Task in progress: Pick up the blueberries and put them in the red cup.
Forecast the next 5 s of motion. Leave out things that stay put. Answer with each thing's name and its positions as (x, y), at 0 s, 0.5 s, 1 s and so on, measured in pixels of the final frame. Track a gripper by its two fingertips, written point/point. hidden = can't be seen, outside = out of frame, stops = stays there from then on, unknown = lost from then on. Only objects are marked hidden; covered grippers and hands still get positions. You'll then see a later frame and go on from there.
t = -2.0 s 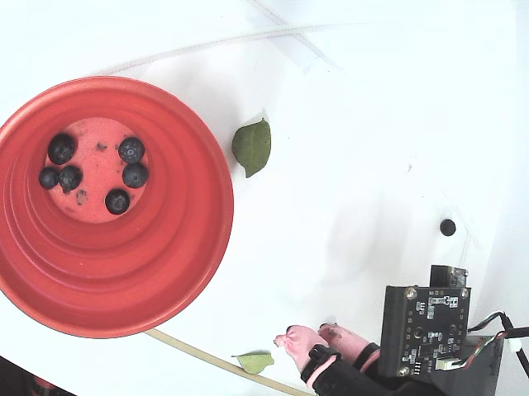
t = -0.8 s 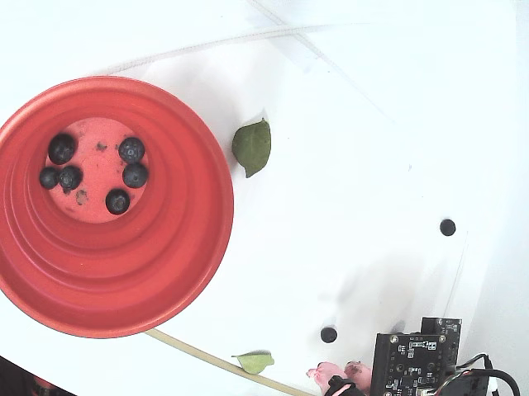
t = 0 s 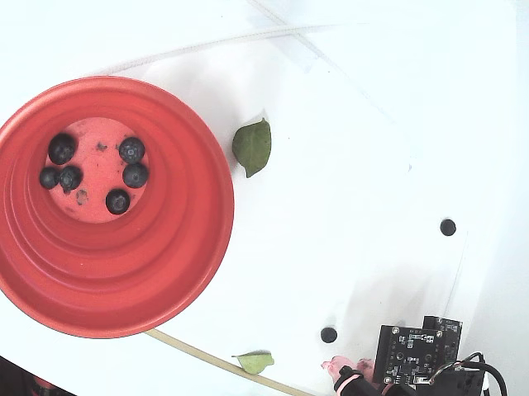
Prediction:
dark blueberry: (329, 335) (329, 335) (329, 335) (329, 335) (329, 335) (329, 335) (329, 335) (330, 334) (333, 334) (334, 330) (340, 325)
black gripper with pink fingertips: (331, 365)/(362, 365) (321, 365)/(352, 368) (307, 358)/(337, 361) (312, 346)/(343, 351) (312, 338)/(341, 345) (310, 334)/(340, 343) (310, 331)/(340, 341) (311, 330)/(340, 339) (315, 332)/(344, 336) (315, 329)/(345, 330) (319, 325)/(349, 324)

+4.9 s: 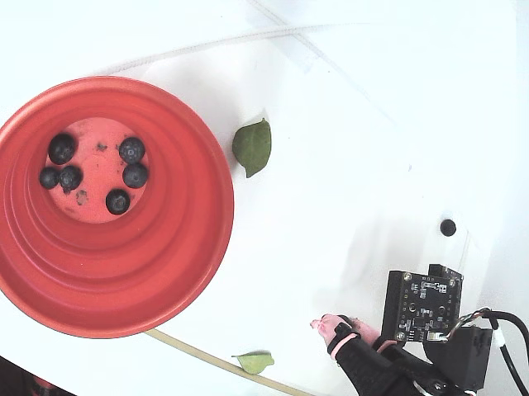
dark blueberry: (342, 324) (330, 327) (321, 332) (288, 350) (236, 368) (181, 367) (136, 316) (99, 208) (93, 183) (95, 178) (97, 175)
black gripper with pink fingertips: (322, 324)/(351, 323) (308, 328)/(341, 324) (294, 337)/(332, 327) (258, 361)/(301, 342) (203, 382)/(251, 359) (148, 380)/(196, 359) (122, 361)/(173, 344) (128, 335)/(186, 325) (185, 326)/(237, 320) (255, 321)/(296, 320) (312, 323)/(344, 325)

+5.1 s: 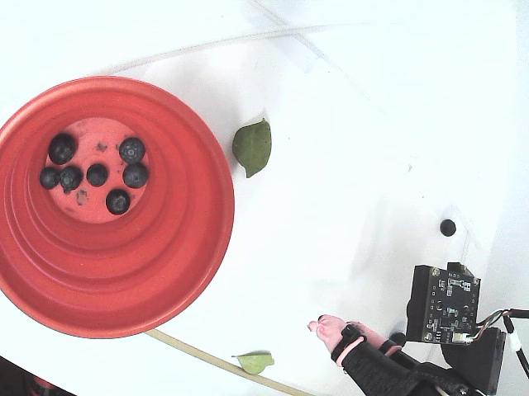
black gripper with pink fingertips: (320, 325)/(350, 328) (379, 317)/(407, 329) (392, 311)/(418, 327) (399, 297)/(423, 313) (404, 282)/(427, 300) (413, 266)/(436, 285) (427, 253)/(448, 272) (431, 243)/(450, 262) (438, 227)/(455, 247) (435, 219)/(453, 240) (436, 212)/(452, 233)

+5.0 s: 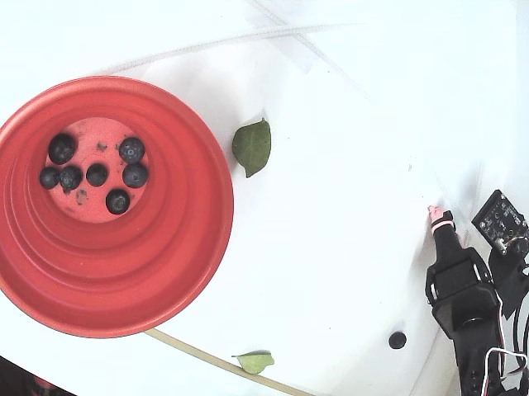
dark blueberry: (448, 228) hidden hidden hidden hidden hidden (450, 237) (447, 251) hidden (400, 296) (344, 337)
black gripper with pink fingertips: (436, 212)/(452, 233) (439, 216)/(452, 233) (436, 219)/(450, 236) (436, 220)/(451, 236) (440, 220)/(454, 238) (440, 217)/(454, 238) (444, 222)/(455, 245) (442, 237)/(454, 259) (433, 257)/(446, 278) (385, 295)/(412, 302) (321, 342)/(359, 333)

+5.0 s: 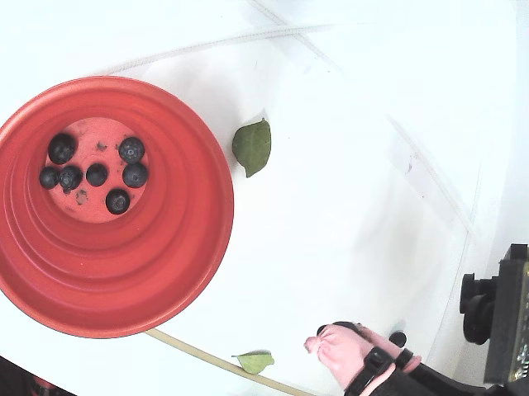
dark blueberry: (344, 337) (269, 367) (194, 379) (143, 353) (102, 288) (71, 206) stops
black gripper with pink fingertips: (321, 342)/(359, 333) (240, 377)/(286, 362) (160, 388)/(211, 373) (110, 364)/(164, 355) (95, 337)/(152, 332) (137, 329)/(190, 329) (222, 319)/(264, 321) (282, 337)/(321, 337) (339, 352)/(373, 356) (377, 366)/(407, 375) (398, 384)/(426, 390)

